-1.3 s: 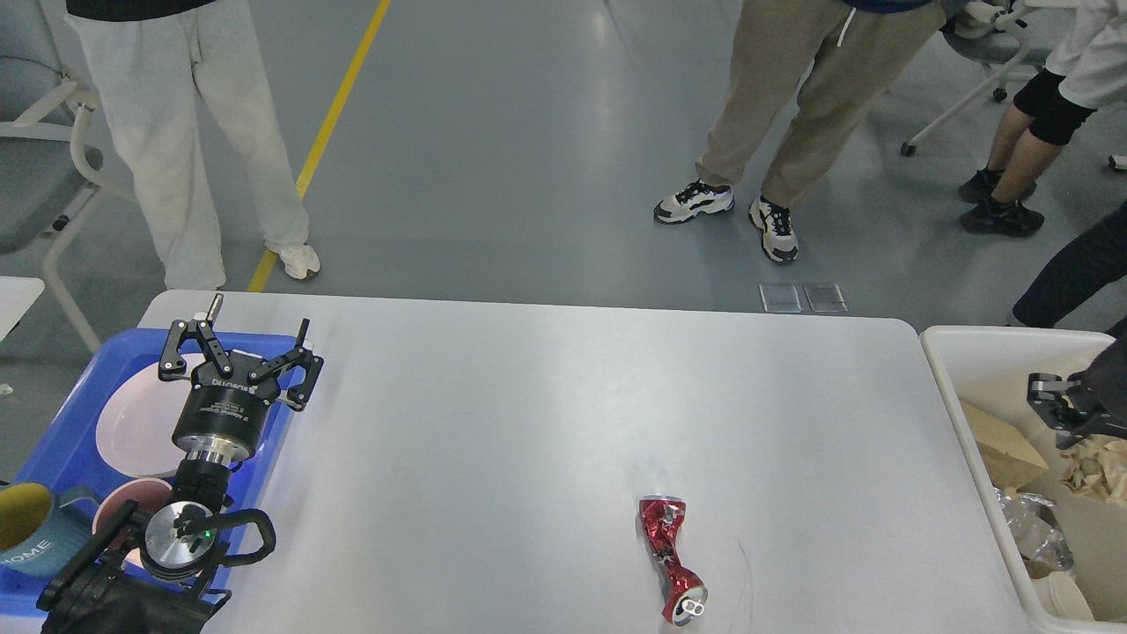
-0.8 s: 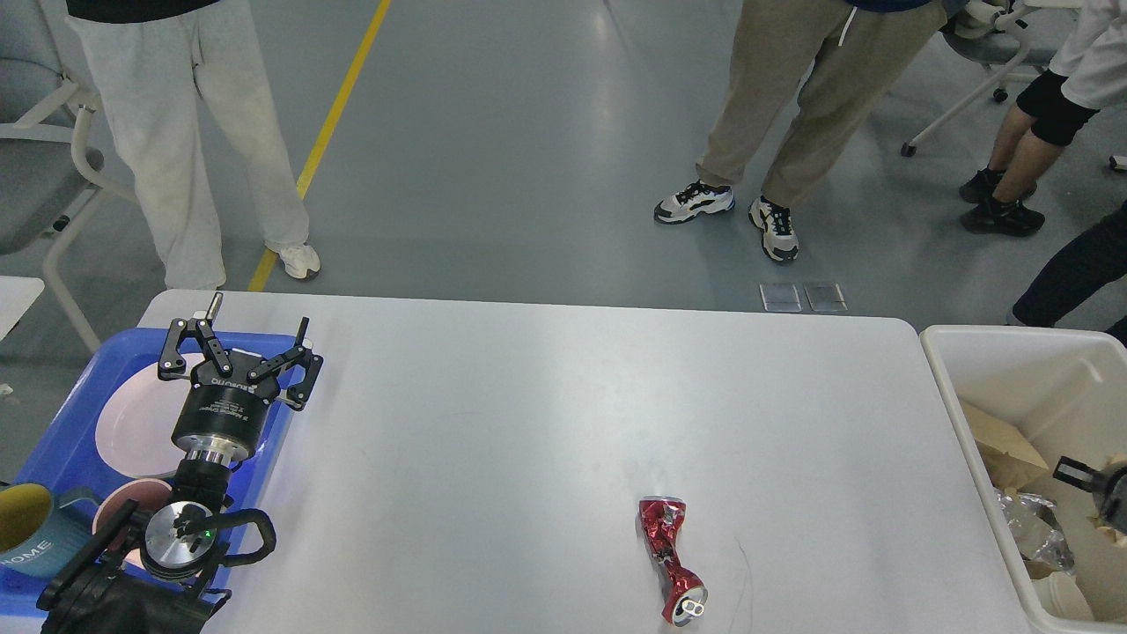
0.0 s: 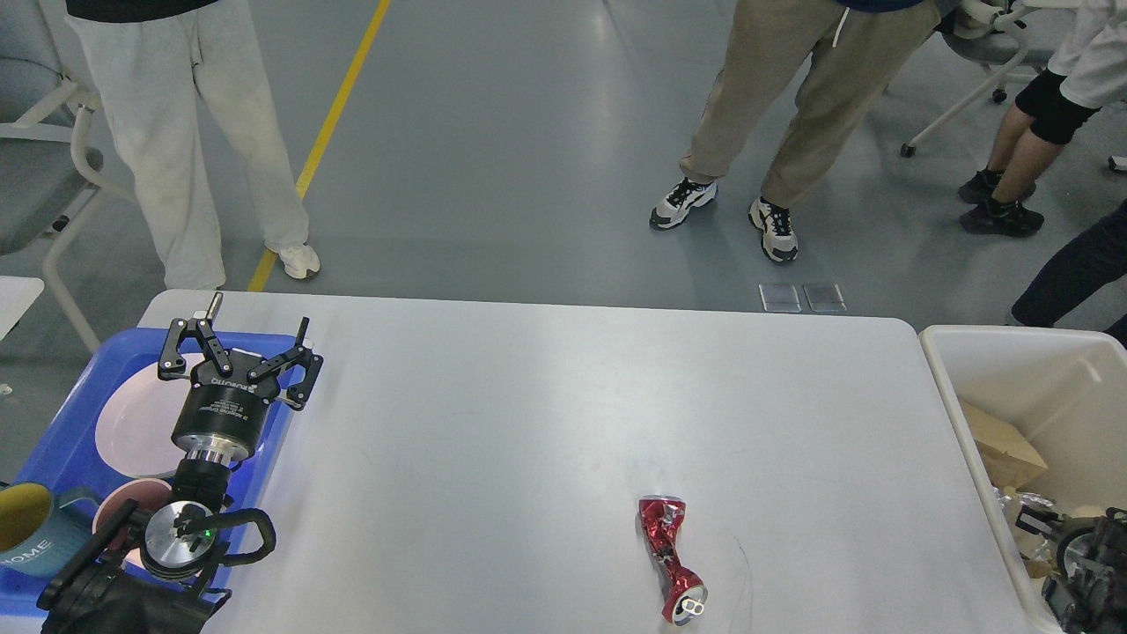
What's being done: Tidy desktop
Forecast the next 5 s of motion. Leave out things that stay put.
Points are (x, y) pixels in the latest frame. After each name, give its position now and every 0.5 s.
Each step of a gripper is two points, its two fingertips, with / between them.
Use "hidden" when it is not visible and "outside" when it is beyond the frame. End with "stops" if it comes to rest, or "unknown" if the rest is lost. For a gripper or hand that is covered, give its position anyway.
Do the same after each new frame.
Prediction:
crushed red can: (671, 560) (671, 560) (671, 560) (671, 560) (671, 560) (671, 560) (671, 560) (671, 560) (671, 560) (676, 559) (700, 540)
robot's right gripper: (1034, 511)/(1116, 545) (1041, 500)/(1124, 533) (1032, 477)/(1120, 497) (985, 384)/(1088, 373) (912, 400)/(1023, 374) (896, 404)/(1004, 382) (666, 476)/(738, 463) (631, 547)/(696, 537) (643, 568)/(692, 562) (676, 579)/(676, 579) (681, 571)/(681, 571)

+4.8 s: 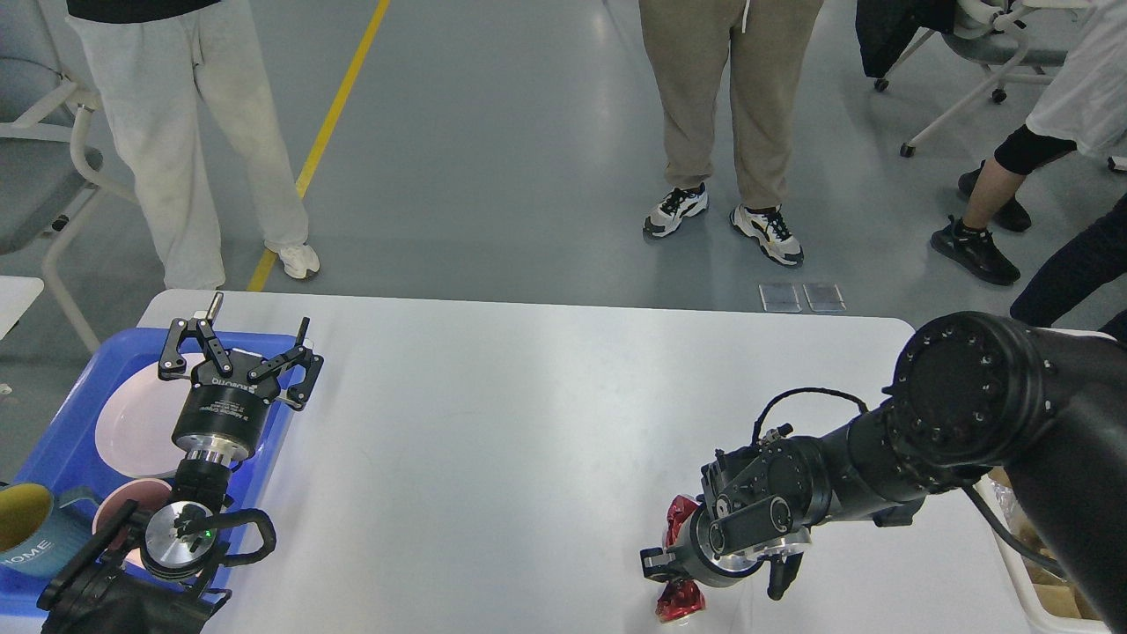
crushed red can: (680, 558) (723, 518) (828, 431) (1024, 395) (1116, 492) (1076, 546) (1076, 548) (1052, 559) (1047, 564) (1046, 565) hidden
robot's right gripper: (678, 577)/(678, 577) (704, 556)/(704, 556) (827, 448)/(827, 448) (1018, 416)/(1018, 416) outside (1067, 557)/(1067, 557) (1062, 549)/(1088, 562) (1056, 500)/outside (1124, 392)/outside (1036, 263)/(981, 319) (927, 289)/(869, 334)

